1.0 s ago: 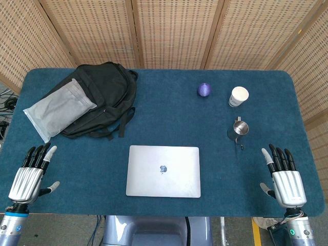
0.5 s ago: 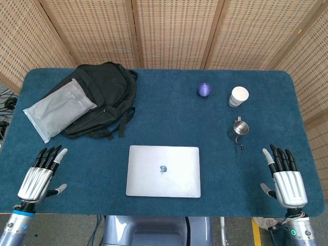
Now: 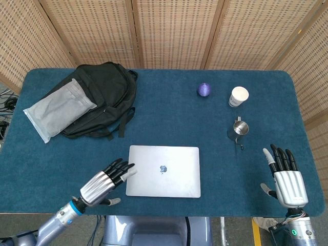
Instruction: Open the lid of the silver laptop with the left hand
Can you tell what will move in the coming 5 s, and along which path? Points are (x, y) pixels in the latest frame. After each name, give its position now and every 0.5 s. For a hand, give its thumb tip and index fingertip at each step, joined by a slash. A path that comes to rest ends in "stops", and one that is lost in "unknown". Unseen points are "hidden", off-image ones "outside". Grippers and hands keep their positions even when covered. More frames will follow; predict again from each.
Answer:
silver laptop: (163, 171) (163, 171) (163, 171) (164, 169) (165, 164) (166, 154) (166, 148) stops
left robot hand: (119, 200)/(136, 171) (151, 202)/(173, 178) (159, 200)/(182, 177) (162, 196)/(183, 174) (164, 190)/(183, 170) (166, 175)/(184, 157) (166, 161)/(182, 142) (165, 158)/(182, 137) (165, 156)/(181, 135) (162, 155)/(178, 132) (157, 149)/(173, 126)
right robot hand: (261, 184)/(264, 149) (262, 184)/(265, 149) (263, 183)/(267, 147) (264, 183)/(268, 147) (264, 183)/(268, 147) (261, 183)/(264, 149) (245, 186)/(240, 160) (217, 187)/(204, 176) (203, 185)/(190, 173) (199, 185)/(187, 175) (199, 185)/(187, 175)

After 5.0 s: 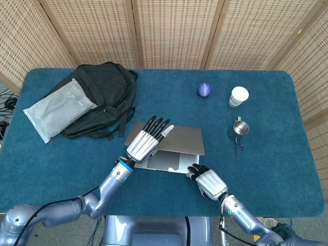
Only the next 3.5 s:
silver laptop: (165, 148) (165, 148) (166, 145) (167, 139) (167, 135) stops
left robot hand: (157, 149)/(173, 126) (149, 132)/(161, 109) (145, 117)/(154, 94) (143, 109)/(153, 86) (143, 103)/(154, 80) (143, 99)/(153, 75) (146, 100)/(158, 77) (130, 101)/(139, 68)
right robot hand: (199, 185)/(187, 175) (199, 185)/(187, 175) (199, 185)/(187, 175) (199, 184)/(187, 174) (202, 182)/(189, 172) (204, 182)/(191, 171) (204, 178)/(192, 167) (218, 163)/(208, 145)

